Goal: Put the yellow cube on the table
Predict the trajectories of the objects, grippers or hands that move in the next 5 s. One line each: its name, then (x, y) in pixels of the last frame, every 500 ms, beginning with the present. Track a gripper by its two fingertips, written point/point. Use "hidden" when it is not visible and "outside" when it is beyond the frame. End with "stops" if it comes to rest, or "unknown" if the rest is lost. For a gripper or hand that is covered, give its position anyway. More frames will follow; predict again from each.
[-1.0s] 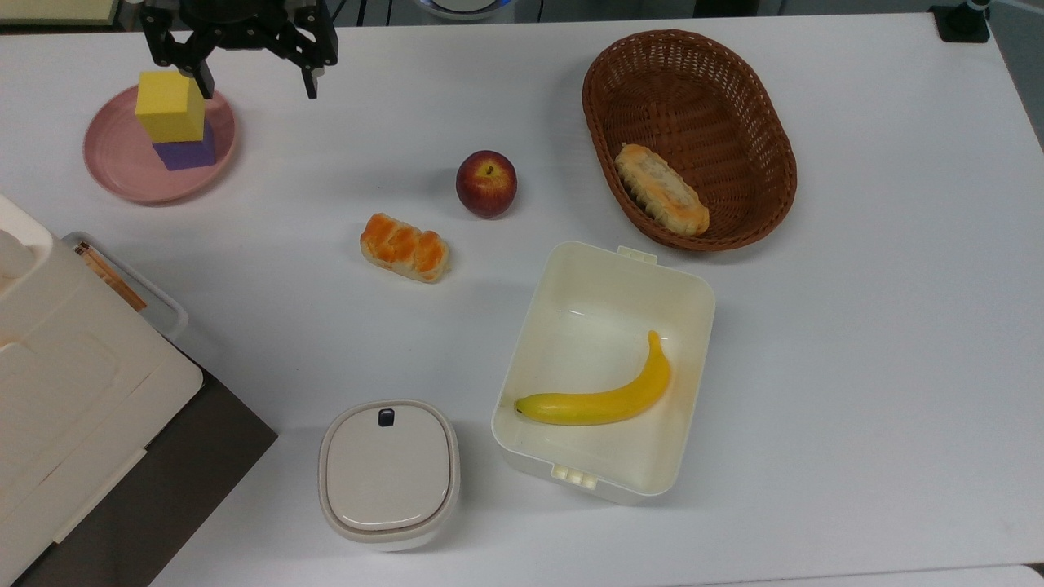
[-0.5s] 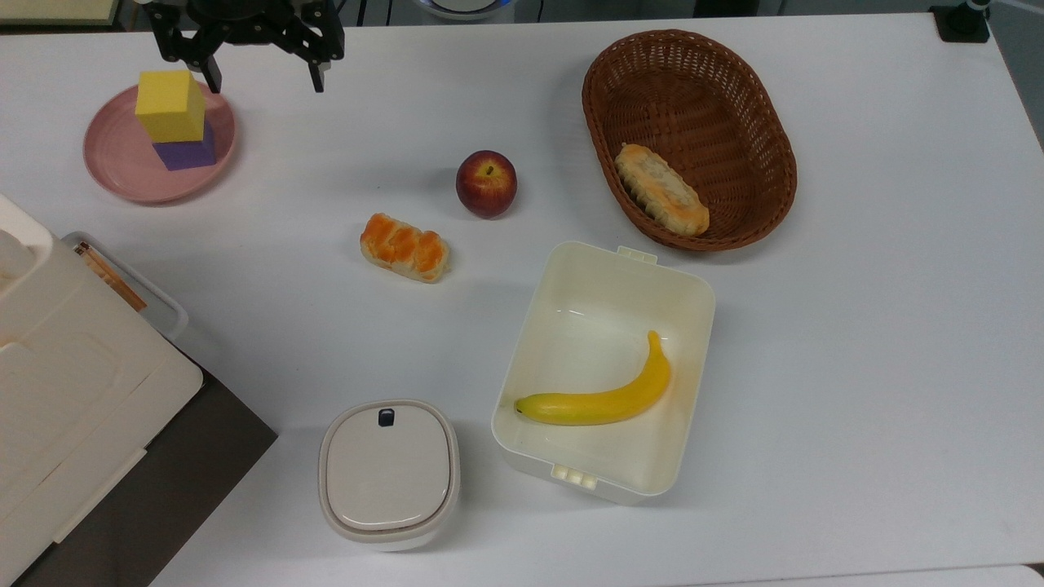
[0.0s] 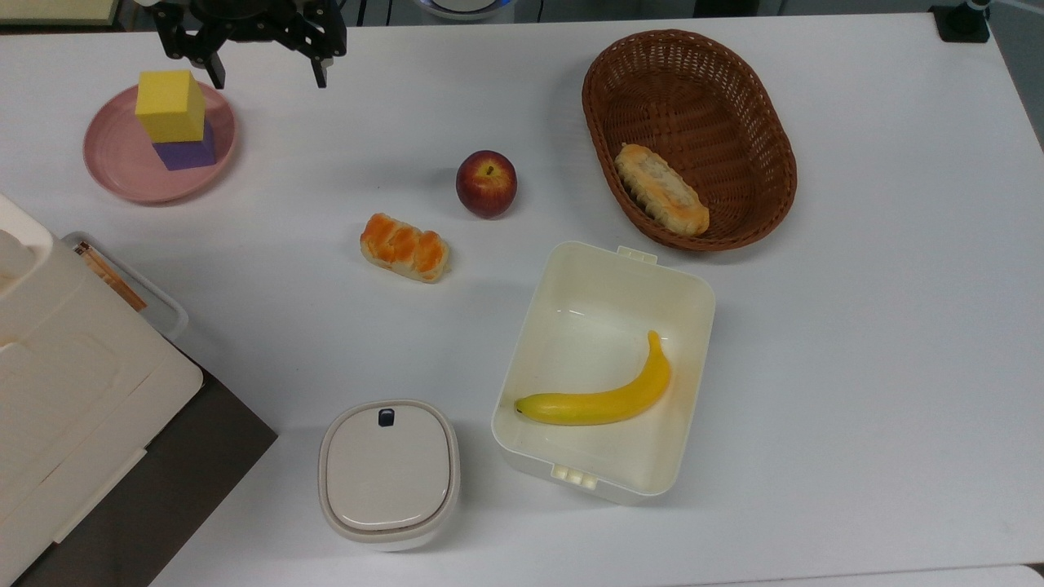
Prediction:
yellow cube: (171, 106) (171, 106) (171, 106) (171, 106) (171, 106) (171, 106) (171, 106) (168, 107) (190, 124) (276, 208) (323, 284)
gripper: (225, 81)/(318, 81) (228, 74)/(319, 73) (230, 71)/(321, 70) (178, 56)/(268, 58) (96, 33)/(181, 30) (107, 70)/(182, 64) (135, 96)/(203, 88) (145, 92)/(181, 88) (156, 92)/(195, 88) (254, 183)/(293, 182) (288, 227)/(361, 231)

